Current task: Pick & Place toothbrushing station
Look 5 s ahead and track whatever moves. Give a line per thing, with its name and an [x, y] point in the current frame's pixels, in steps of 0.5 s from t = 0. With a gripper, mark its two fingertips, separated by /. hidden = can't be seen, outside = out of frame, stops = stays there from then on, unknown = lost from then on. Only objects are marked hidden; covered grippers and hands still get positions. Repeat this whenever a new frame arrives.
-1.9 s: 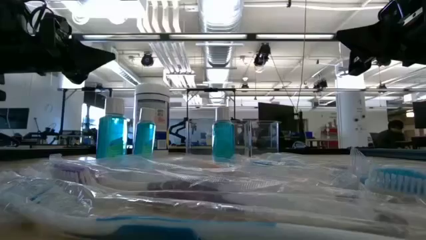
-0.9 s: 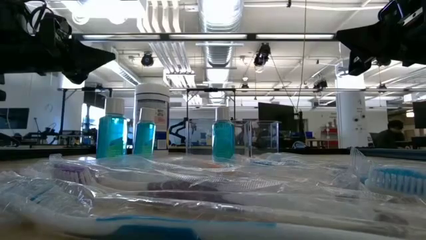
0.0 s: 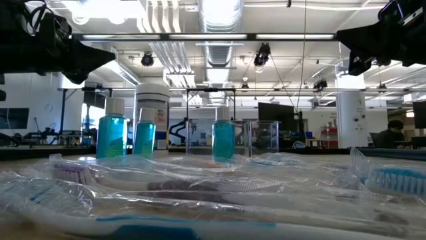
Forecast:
robot's left gripper: [112, 62]/[112, 61] [112, 62]/[112, 61] [112, 62]/[112, 61] [112, 61]/[112, 61] [112, 61]/[112, 61] [112, 62]/[112, 61] [112, 62]/[112, 61] [112, 61]/[112, 61] [112, 62]/[112, 61] [112, 71]/[111, 70] [111, 73]/[110, 72]

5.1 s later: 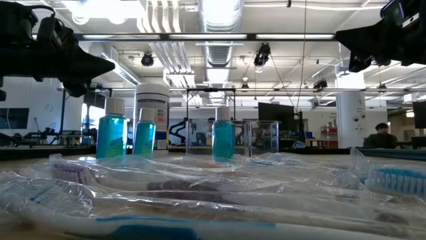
small blue mouthwash bottle: [144, 133] [144, 133] [144, 133] [144, 133] [144, 133] [144, 133] [144, 133] [144, 133] [144, 133] [142, 134] [138, 143]
robot's left gripper: [111, 73]/[111, 72] [111, 71]/[111, 71] [111, 64]/[111, 63] [110, 51]/[110, 50] [123, 11]/[123, 11] [147, 28]/[147, 28] [153, 67]/[154, 60] [153, 86]/[152, 78] [156, 105]/[153, 99] [153, 110]/[149, 105] [155, 109]/[151, 105]

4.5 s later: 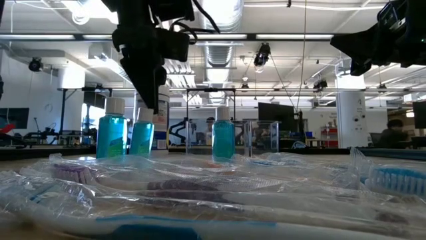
small blue mouthwash bottle: [142, 134] [138, 143] [135, 152] [132, 158] [132, 158] [132, 158] [135, 156] [153, 124] [184, 55] [198, 52] [200, 61]
robot's left gripper: [153, 110]/[149, 105] [155, 109]/[151, 105] [148, 109]/[145, 107] [133, 113]/[122, 111] [129, 140]/[114, 142] [128, 157]/[113, 160] [124, 162]/[118, 164] [142, 127]/[139, 128] [180, 56]/[179, 53] [196, 55]/[196, 52] [192, 74]/[191, 72]
robot's right gripper: [330, 42]/[330, 42] [330, 42]/[330, 42] [330, 42]/[330, 42] [330, 42]/[330, 42] [330, 42]/[330, 42] [330, 42]/[330, 42] [330, 42]/[330, 42] [330, 42]/[330, 42] [328, 34]/[327, 34] [289, 30]/[287, 33] [246, 25]/[241, 26]

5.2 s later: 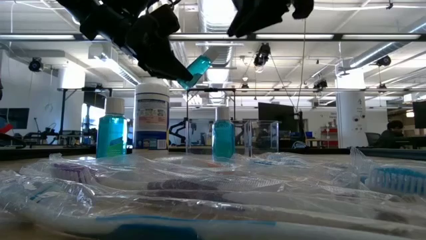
small blue mouthwash bottle: [198, 67] [198, 67] [198, 67] [198, 67] [198, 66] [201, 66] [209, 64] [230, 57] [229, 71] [225, 90] [226, 103]
robot's left gripper: [189, 78]/[188, 76] [189, 78]/[188, 75] [190, 77]/[189, 74] [190, 76]/[189, 74] [190, 77]/[189, 74] [191, 74]/[190, 72] [190, 74]/[187, 67] [157, 56]/[156, 49] [147, 52]/[146, 50] [146, 56]/[146, 54] [146, 58]/[146, 56]
robot's right gripper: [235, 38]/[228, 37] [222, 50]/[212, 46] [217, 51]/[206, 45] [213, 59]/[204, 54] [209, 58]/[204, 56] [211, 57]/[207, 55] [220, 58]/[215, 56] [243, 50]/[240, 49] [248, 65]/[246, 66] [229, 76]/[227, 79] [231, 91]/[231, 93]

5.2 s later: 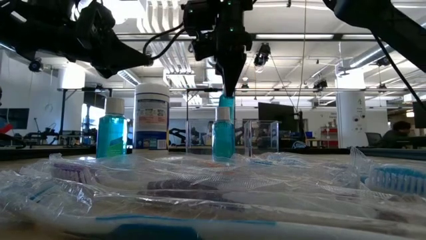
small blue mouthwash bottle: [226, 107] [227, 118] [228, 130] [226, 131] [225, 132] [225, 133] hidden hidden hidden hidden hidden
robot's right gripper: [229, 95]/[229, 97] [228, 106]/[227, 107] [232, 117]/[231, 118] [228, 118]/[227, 119] [228, 124]/[227, 125] [223, 126]/[222, 127] [223, 122]/[221, 123] [219, 86]/[217, 92] outside outside outside

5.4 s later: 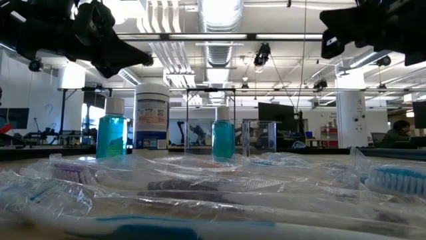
robot's left gripper: [146, 55]/[146, 54] [145, 61]/[145, 60] [145, 61]/[144, 60] [142, 57]/[142, 55] [140, 56]/[140, 56] [144, 30]/[144, 30] [125, 24]/[128, 21] [120, 41]/[121, 30] [111, 69]/[110, 54] [126, 73]/[114, 59] [113, 89]/[120, 75]
robot's right gripper: [320, 16]/[320, 16] [323, 27]/[322, 27] [322, 17]/[322, 17] [326, 11]/[326, 11] [340, 9]/[340, 10] [340, 16]/[340, 16] [341, 12]/[341, 12] [339, 22]/[339, 23] [339, 27]/[338, 27] stops

